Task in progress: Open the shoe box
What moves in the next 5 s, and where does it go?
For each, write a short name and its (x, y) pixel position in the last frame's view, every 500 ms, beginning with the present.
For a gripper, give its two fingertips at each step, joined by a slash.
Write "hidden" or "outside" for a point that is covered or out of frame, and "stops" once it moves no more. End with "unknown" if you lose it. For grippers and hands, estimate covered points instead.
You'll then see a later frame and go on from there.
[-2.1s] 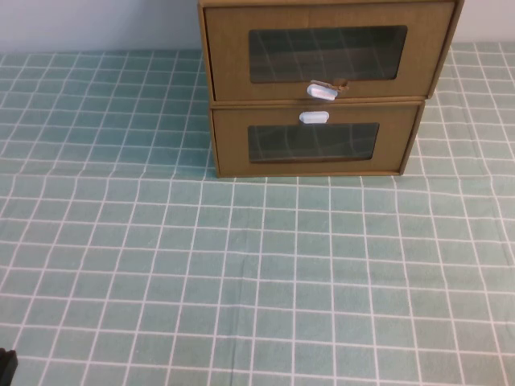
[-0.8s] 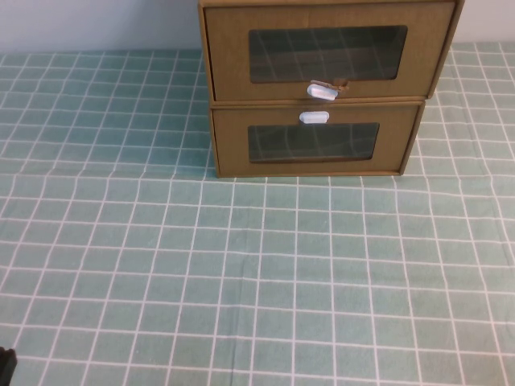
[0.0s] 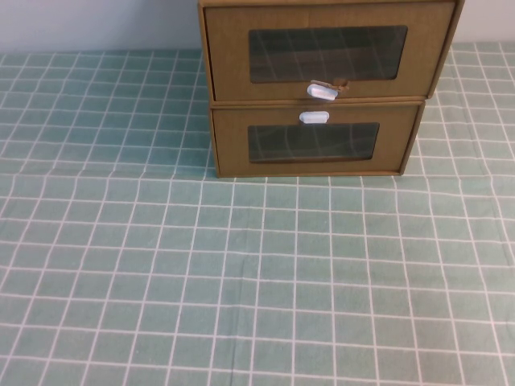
brown cardboard shoe box drawer: (328, 52) (328, 52) (328, 52) (328, 52) (329, 56) (330, 62) (329, 59) (330, 59) (331, 66) stops
left gripper: outside outside outside outside outside outside (270, 0)/(275, 2) outside (283, 0)/(288, 4) stops
right gripper: outside outside outside outside outside (398, 43)/(398, 55) (369, 51)/(365, 68) (352, 84)/(346, 105) (355, 103)/(349, 121) (340, 96)/(336, 114) (326, 90)/(323, 106)

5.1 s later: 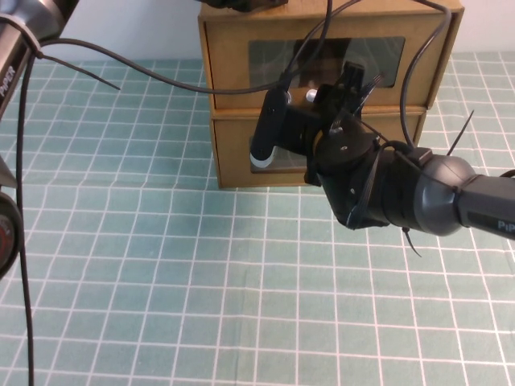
brown cardboard shoe box drawer: (327, 64) (331, 72) (341, 103) (344, 117) stops
left gripper: (282, 0)/(286, 4) (283, 0)/(288, 4) (287, 0)/(292, 4) (288, 0)/(293, 4) (288, 0)/(293, 3) outside outside outside outside outside (0, 340)/(9, 342)
right gripper: (323, 89)/(320, 105) (326, 112)/(324, 122) (333, 180)/(330, 191) (324, 201)/(319, 212) (328, 174)/(320, 190) (412, 106)/(398, 135) outside outside outside outside outside

